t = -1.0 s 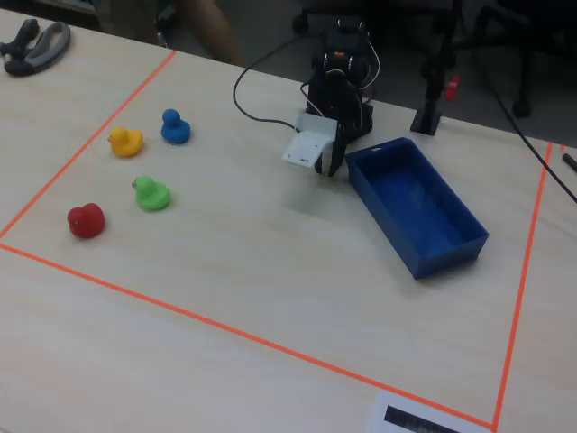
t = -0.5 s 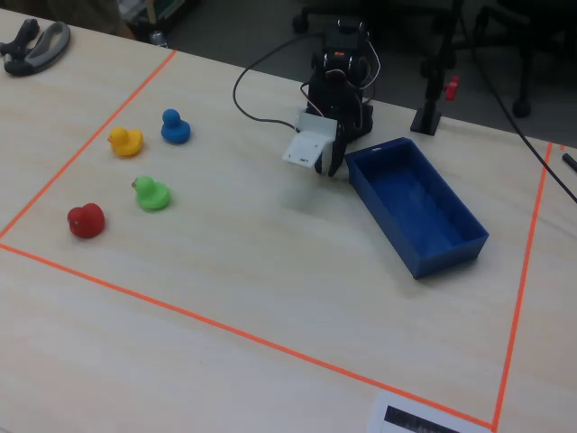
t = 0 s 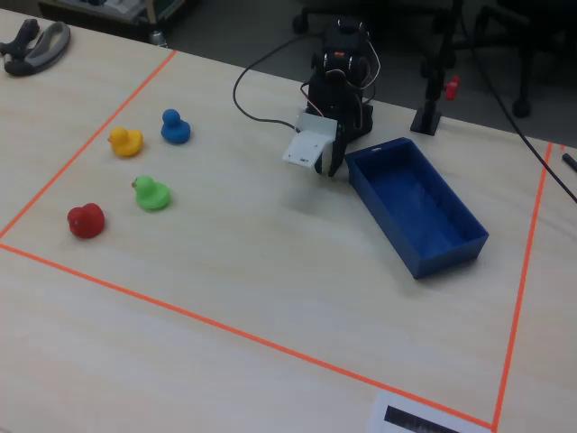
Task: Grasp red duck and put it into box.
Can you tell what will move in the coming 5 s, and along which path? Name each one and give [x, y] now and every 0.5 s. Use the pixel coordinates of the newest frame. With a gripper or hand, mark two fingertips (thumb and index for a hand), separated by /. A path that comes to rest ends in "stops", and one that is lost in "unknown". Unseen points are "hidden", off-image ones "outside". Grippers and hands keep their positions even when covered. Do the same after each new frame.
human hand: outside outside outside outside outside outside outside outside [547, 268]/[564, 279] [548, 283]/[565, 293] [564, 296]/[575, 302]
gripper: [322, 174]/[326, 175] [322, 174]/[326, 175] [320, 174]/[324, 175] [316, 172]/[317, 173] [262, 148]/[278, 156] [116, 89]/[136, 110] [68, 163]/[87, 191] [56, 195]/[72, 222] [66, 206]/[81, 232] [75, 213]/[85, 228] [81, 221]/[83, 224]

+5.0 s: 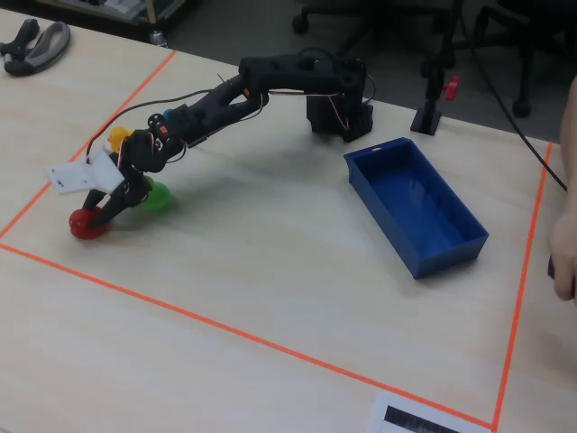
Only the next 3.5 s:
red rubber duck: [88, 223] [77, 166] [348, 152] [380, 171] [412, 189] [420, 196] stops
gripper: [81, 221]/[83, 224] [79, 161]/[80, 163] [350, 154]/[353, 156] [404, 161]/[408, 163] [407, 161]/[426, 171] [348, 148]/[357, 149] [273, 104]/[273, 104] [280, 125]/[280, 125]

